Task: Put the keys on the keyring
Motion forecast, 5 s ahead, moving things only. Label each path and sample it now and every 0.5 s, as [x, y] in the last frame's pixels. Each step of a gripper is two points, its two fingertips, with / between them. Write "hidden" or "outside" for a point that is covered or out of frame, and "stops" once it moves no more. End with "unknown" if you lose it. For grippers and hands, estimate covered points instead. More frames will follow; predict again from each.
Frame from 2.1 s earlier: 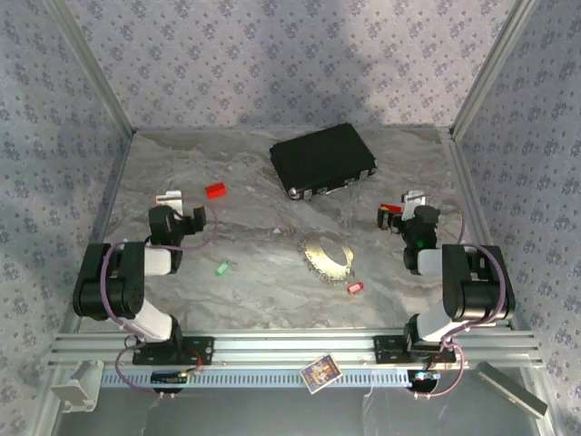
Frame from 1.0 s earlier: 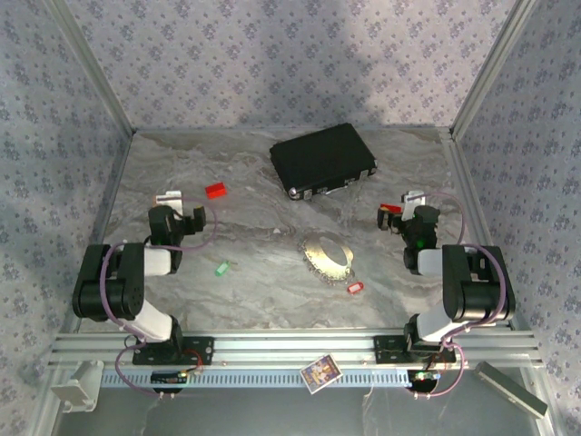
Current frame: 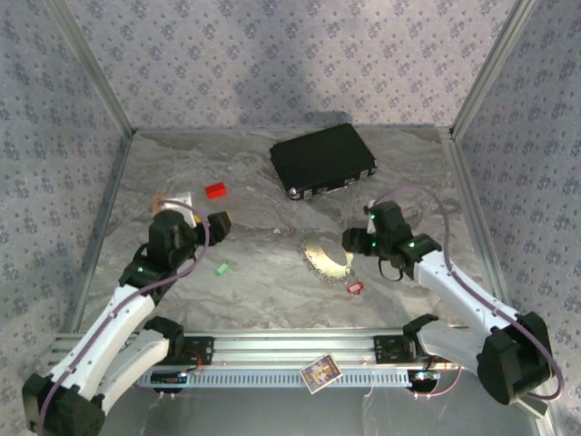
robot's left gripper: [201, 218]/[224, 214] [225, 251]/[248, 249] [233, 242]/[255, 240] [241, 237]/[265, 235] [241, 234]/[266, 232] [241, 231]/[267, 229] stops
robot's right gripper: [348, 238]/[368, 239] [344, 266]/[362, 266] [351, 267]/[369, 269] [352, 266]/[371, 269] [342, 263]/[354, 265] [341, 264]/[353, 262] [346, 270]/[355, 268] [347, 267]/[354, 265] [345, 270]/[356, 265] [341, 278]/[352, 273] [347, 269]/[358, 265]

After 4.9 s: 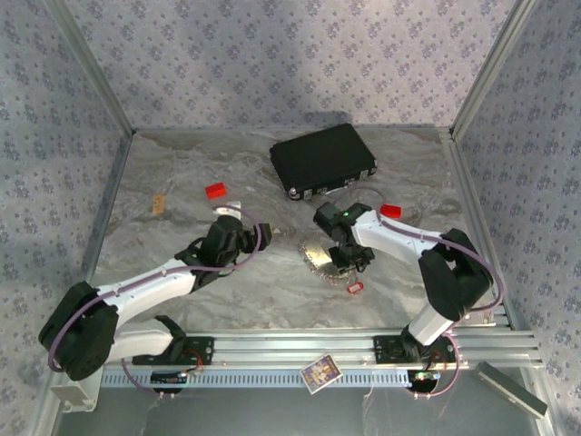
metal keyring plate with rings: [326, 259] [326, 259] [326, 259] [326, 259] [326, 259] [327, 259] [328, 259] [309, 242] [298, 230] [292, 234] [284, 243]
robot's left gripper: [239, 229]/[266, 227] [239, 229]/[265, 227] [238, 231]/[264, 229] [236, 230]/[262, 228] [236, 230]/[262, 228] [236, 230]/[262, 228] [236, 229]/[262, 227] [231, 219]/[255, 222] [224, 187]/[246, 198] [238, 192]/[251, 202] [250, 209]/[258, 218]
robot's right gripper: [348, 269]/[358, 265] [345, 267]/[354, 262] [349, 266]/[356, 261] [348, 264]/[354, 260] [348, 264]/[354, 261] [352, 268]/[357, 266] [354, 266]/[354, 266] [339, 244]/[339, 244] [309, 218]/[309, 218] [295, 214]/[295, 214] [285, 224]/[285, 224]

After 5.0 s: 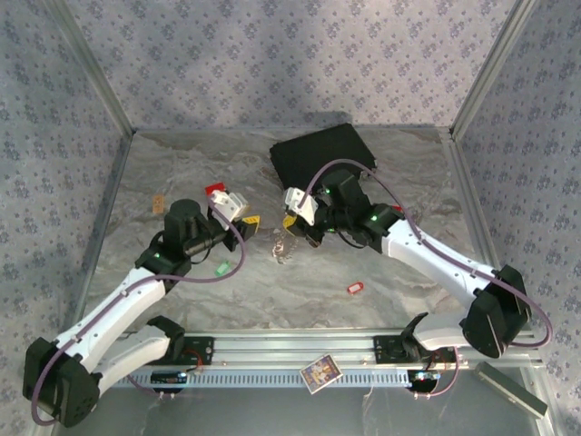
metal keyring plate with rings: [284, 243] [280, 253] [282, 257] [278, 261] [277, 265] stops
robot's left gripper: [250, 208]/[258, 218] [264, 228]/[270, 239] [268, 242]/[272, 254] [270, 245]/[274, 255] [272, 249]/[274, 255] [273, 254]/[273, 254] [274, 259]/[274, 259] [274, 260]/[274, 260] [274, 258]/[275, 261] [274, 259]/[274, 259] [273, 256]/[273, 256]
robot's right gripper: [285, 224]/[285, 224] [280, 241]/[280, 241] [278, 246]/[278, 246] [276, 249]/[276, 249] [275, 253]/[275, 253] [280, 255]/[280, 246] [283, 259]/[283, 251] [280, 260]/[280, 256] [278, 260]/[278, 260] [283, 262]/[284, 252] [338, 257]/[345, 255]

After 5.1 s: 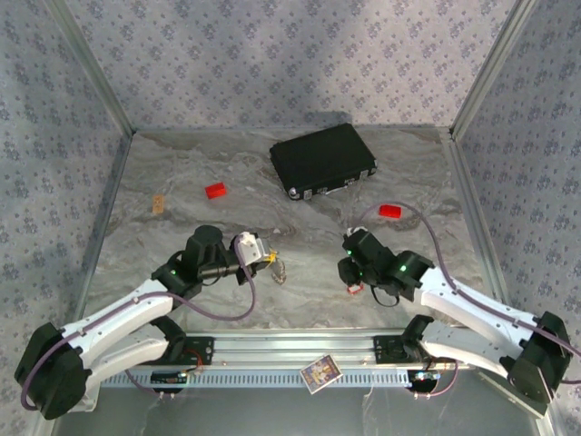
key with red tag: [355, 287] hidden hidden hidden [340, 290] [339, 287] [337, 285] [315, 265] [298, 253] [292, 257] [287, 258]
robot's right gripper: [343, 268]/[351, 266] [347, 292]/[356, 290] [348, 293]/[354, 291] [349, 288]/[350, 288] [332, 286]/[332, 286] [331, 286]/[331, 286] [331, 286]/[332, 286] [318, 255]/[319, 255] [299, 246]/[299, 246] [286, 253]/[286, 252] [280, 254]/[280, 254]

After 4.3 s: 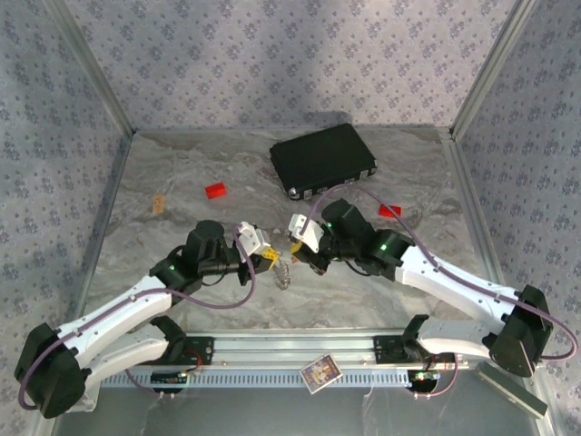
key with red tag: [294, 257] [289, 258] [284, 258] [281, 258] [281, 256] [281, 260] [287, 264] [291, 267] stops
robot's left gripper: [277, 256]/[278, 257] [278, 258]/[278, 258] [278, 259]/[278, 259] [278, 258]/[278, 258] [277, 257]/[277, 257] [278, 257]/[278, 257] [287, 260]/[287, 260] [288, 260]/[288, 261] [288, 262]/[288, 262] [282, 256]/[285, 267] [284, 261]/[285, 264]
robot's right gripper: [292, 250]/[293, 249] [282, 253]/[282, 253] [280, 253]/[280, 253] [281, 251]/[281, 250] [282, 249]/[282, 249] [292, 244]/[296, 233] [293, 259]/[294, 250] [292, 264]/[293, 255] [290, 263]/[290, 259] stops

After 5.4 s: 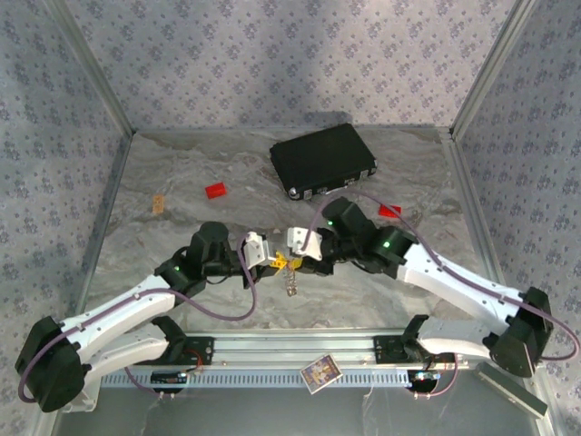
robot's right gripper: [292, 263]/[292, 252] [294, 268]/[295, 258] [294, 267]/[295, 256] [294, 264]/[294, 264] [293, 267]/[293, 266] [291, 269]/[292, 262] [290, 266]/[290, 265] [293, 266]/[293, 266] [293, 271]/[294, 261] [295, 267]/[295, 261] [294, 266]/[294, 266]

